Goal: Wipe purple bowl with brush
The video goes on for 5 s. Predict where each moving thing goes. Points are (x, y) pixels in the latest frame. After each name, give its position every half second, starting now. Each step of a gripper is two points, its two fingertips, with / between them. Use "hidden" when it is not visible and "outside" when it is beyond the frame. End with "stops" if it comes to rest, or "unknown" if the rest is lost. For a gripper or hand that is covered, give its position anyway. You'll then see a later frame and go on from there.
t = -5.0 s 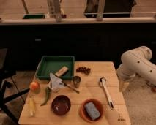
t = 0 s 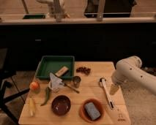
white dish brush: (106, 92) (106, 92) (106, 91) (106, 91) (107, 91) (107, 90) (107, 90) (107, 90) stops
robot's right gripper: (111, 94)/(111, 78) (109, 95)/(109, 80) (107, 97)/(108, 83) (107, 100)/(107, 86) (107, 101)/(107, 87) (108, 103)/(108, 89) (108, 101)/(108, 91) (109, 96)/(109, 95) (110, 96)/(110, 95) (110, 94)/(110, 93) (109, 91)/(109, 90)

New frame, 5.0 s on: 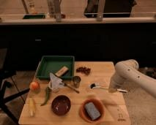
white dish brush: (107, 89) (103, 90) (99, 91) (95, 92) (91, 93) (87, 94) (83, 95) (79, 96) (74, 97) (70, 98) (66, 99)
robot's right gripper: (109, 91)/(109, 90) (105, 90)/(105, 89) (101, 90)/(101, 89) (98, 89)/(98, 88) (94, 89)/(94, 88) (89, 90)/(89, 89) (83, 91)/(83, 90) (79, 93)/(79, 92) (73, 96)/(73, 95) (72, 100)/(72, 98) (70, 102)/(70, 101)

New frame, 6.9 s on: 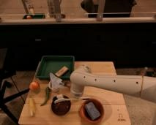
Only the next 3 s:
white dish brush: (70, 99) (71, 99) (72, 101) (74, 104) (72, 105) (71, 106) (72, 104)
robot's right gripper: (73, 101)/(73, 100) (73, 102)/(73, 101) (76, 105)/(76, 104) (77, 107)/(77, 105) (75, 108)/(75, 107) (74, 108)/(74, 107) (76, 105)/(76, 104)

